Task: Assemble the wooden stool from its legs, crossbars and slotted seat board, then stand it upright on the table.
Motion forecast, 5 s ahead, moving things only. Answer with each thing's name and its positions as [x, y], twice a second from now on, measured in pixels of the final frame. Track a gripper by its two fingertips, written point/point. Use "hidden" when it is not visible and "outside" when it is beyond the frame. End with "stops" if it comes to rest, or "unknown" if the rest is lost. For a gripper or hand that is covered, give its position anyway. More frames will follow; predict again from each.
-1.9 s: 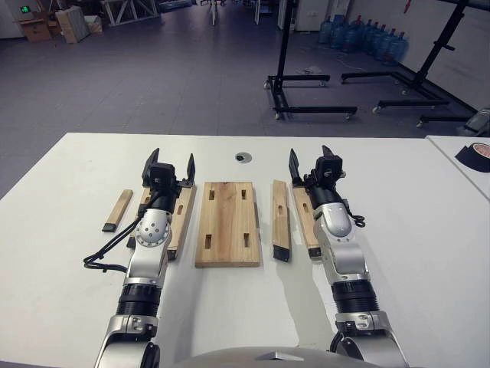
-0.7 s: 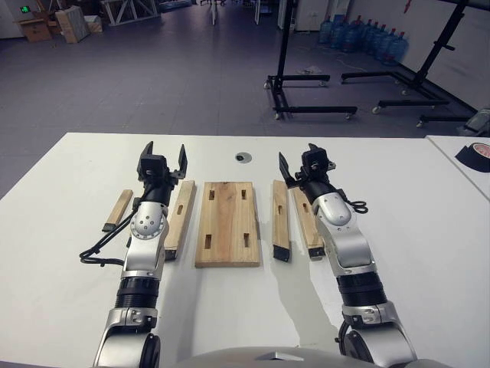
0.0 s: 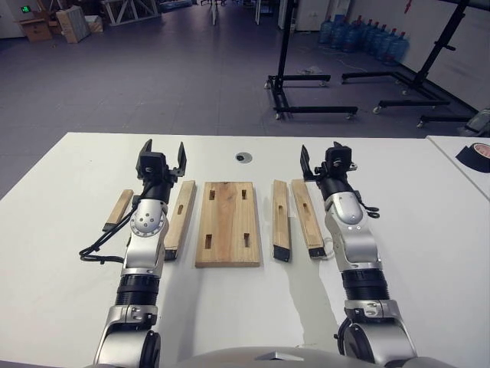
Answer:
short wooden crossbar: hidden [335, 217] [334, 218] [333, 181] [299, 171] [255, 170] [216, 170] [178, 169] [141, 169] [135, 177] [134, 186]
left gripper: [152, 139]/[182, 142] [154, 146]/[185, 148] [155, 150]/[185, 152] [174, 152]/[195, 146] [199, 152]/[214, 147] [225, 151]/[236, 150] [210, 149]/[219, 150] [169, 148]/[177, 148] [127, 147]/[135, 146] [121, 155]/[129, 155] [124, 165]/[131, 164]
right gripper: [303, 145]/[335, 142] [317, 199]/[345, 195] [325, 216]/[343, 214] [327, 184]/[341, 182] [293, 176]/[306, 169] [251, 176]/[261, 164] [245, 172]/[256, 161] [262, 166]/[277, 159] [280, 161]/[299, 157] [279, 167]/[300, 163] [276, 167]/[297, 163]

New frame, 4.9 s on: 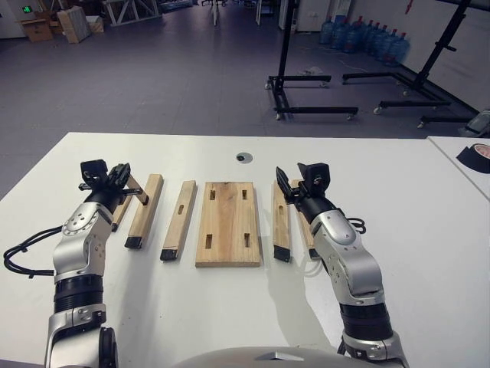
short wooden crossbar: [133, 186] [136, 188] [136, 188] [136, 188] [136, 188] [138, 187] [140, 185] [140, 185] [139, 186] [140, 183] [149, 169]
slotted wooden leg: [145, 211] [142, 214] [142, 214] [143, 215] [143, 215] [145, 214] [146, 212] [146, 212] [145, 212] [149, 210] [165, 197]
left gripper: [122, 164]/[129, 163] [132, 168]/[139, 169] [128, 156]/[139, 157] [123, 145]/[138, 146] [121, 135]/[138, 136] [124, 134]/[141, 133] [128, 132]/[143, 131] [130, 146]/[149, 147] [130, 176]/[154, 180] [129, 215]/[155, 219] [147, 206]/[170, 208]
right gripper: [276, 167]/[298, 163] [273, 169]/[294, 163] [273, 163]/[294, 158] [273, 157]/[294, 153] [272, 152]/[293, 148] [268, 152]/[290, 146] [265, 151]/[286, 143] [270, 155]/[291, 147] [277, 160]/[300, 154] [275, 160]/[296, 154] [271, 157]/[289, 153]

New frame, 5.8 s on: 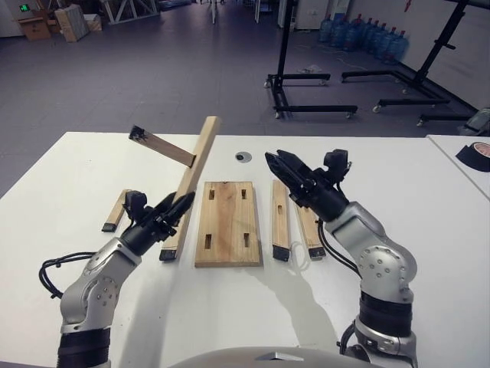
short wooden crossbar: [162, 147] [193, 172] [208, 188] [212, 190] [228, 172] [245, 154] [235, 162] [228, 172] [228, 183] [230, 189] [224, 190]
slotted wooden leg: [192, 176] [229, 204] [243, 222] [247, 224] [262, 201] [280, 171] [269, 174] [263, 179] [265, 186] [268, 190] [261, 189]
slotted wooden seat board: [228, 223] [228, 223] [228, 223] [228, 223] [228, 223] [228, 223] [228, 223] [227, 226] [224, 238] [225, 260] [224, 261]
left gripper: [175, 192]/[194, 192] [201, 226]/[215, 237] [212, 243]/[224, 259] [215, 243]/[225, 260] [213, 225]/[224, 244] [206, 208]/[222, 226] [204, 207]/[220, 225] [203, 208]/[219, 226] [204, 212]/[221, 230] [205, 222]/[223, 241] [209, 226]/[227, 245]
right gripper: [266, 153]/[277, 149] [261, 177]/[272, 174] [257, 195]/[255, 187] [256, 197]/[252, 188] [263, 181]/[264, 171] [269, 166]/[276, 153] [258, 176]/[263, 158] [251, 185]/[255, 165] [253, 192]/[255, 173] [258, 192]/[258, 176] [252, 196]/[253, 180]

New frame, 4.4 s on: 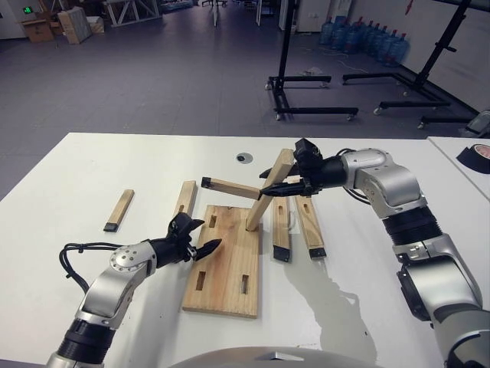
slotted wooden leg: [308, 219] [308, 219] [308, 219] [308, 219] [308, 219] [308, 219] [308, 219] [314, 209] [321, 197] [249, 163] [226, 202]
left gripper: [204, 222]/[222, 240] [208, 226]/[226, 245] [212, 224]/[229, 244] [213, 223]/[230, 242] [212, 223]/[229, 243] [213, 222]/[230, 242] [195, 217]/[215, 230] [186, 208]/[208, 217] [181, 199]/[204, 205] [217, 186]/[220, 203] [231, 181]/[236, 205]
right gripper: [260, 192]/[260, 176] [250, 191]/[250, 176] [256, 205]/[262, 185] [257, 195]/[267, 171] [252, 171]/[265, 143] [276, 122]/[299, 99] [297, 190]/[324, 182] [307, 208]/[331, 205] [315, 206]/[334, 204] [271, 204]/[282, 182] [251, 239]/[258, 215]

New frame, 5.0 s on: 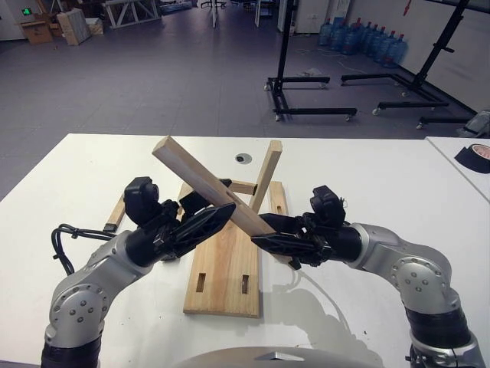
short wooden crossbar: [227, 185] [227, 185] [227, 185] [227, 185] [227, 186] [227, 186] [226, 193] [226, 196] stops
slotted wooden seat board: [224, 261] [224, 261] [224, 261] [225, 261] [226, 261] [227, 262] [235, 271] [240, 276] stops
slotted wooden leg: [226, 202] [218, 203] [191, 189] [166, 193] [168, 201] [169, 209] [174, 207] [179, 204] [183, 199] stops
left gripper: [231, 181]/[236, 205] [225, 181]/[228, 195] [199, 171]/[202, 184] [176, 180]/[183, 193] [177, 188]/[184, 201] [177, 196]/[185, 209] [180, 195]/[190, 207] [184, 193]/[193, 205] [189, 187]/[196, 202] stops
right gripper: [251, 239]/[258, 215] [252, 251]/[257, 225] [254, 274]/[257, 243] [241, 284]/[248, 248] [243, 284]/[246, 248] [245, 284]/[245, 247] [257, 292]/[251, 255] [265, 296]/[254, 259] [264, 295]/[253, 257] stops

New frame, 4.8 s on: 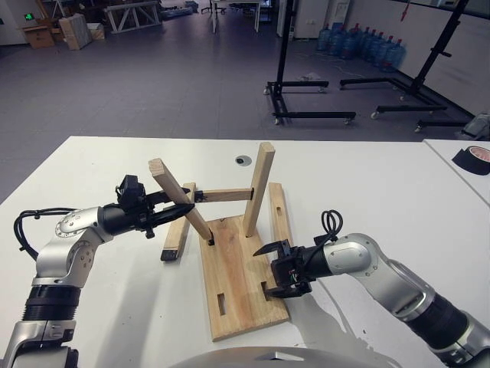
short wooden crossbar: [224, 195] [224, 195] [221, 194] [219, 193] [220, 192] [226, 193] [232, 191] [237, 193] [242, 196] [246, 198] [250, 200]
slotted wooden leg: [259, 189] [259, 189] [255, 187] [254, 186] [255, 186] [260, 186] [265, 182] [270, 183] [276, 185] [281, 187] [285, 189]
slotted wooden seat board: [240, 274] [240, 274] [239, 273] [239, 271] [239, 270] [242, 267] [248, 261] [253, 264] [258, 267] [262, 270] [265, 272]
slotted wooden leg: [182, 202] [187, 201] [184, 199] [183, 198] [186, 195] [191, 194] [199, 194] [204, 196] [209, 198] [214, 200] [217, 201]
left gripper: [189, 189]/[194, 205] [194, 190]/[200, 205] [191, 188]/[197, 201] [189, 185]/[196, 197] [192, 183]/[199, 194] [199, 183]/[206, 195] [205, 184]/[214, 195] [211, 186]/[219, 198] [216, 188]/[224, 201] [220, 190]/[229, 203] [223, 192]/[231, 205]
right gripper: [264, 292]/[253, 255] [264, 292]/[253, 255] [264, 288]/[253, 251] [263, 286]/[253, 249] [264, 284]/[254, 248] [266, 281]/[256, 245] [233, 187]/[245, 148] [233, 186]/[242, 151] [233, 186]/[239, 154] [234, 177]/[242, 146] [234, 172]/[245, 140]

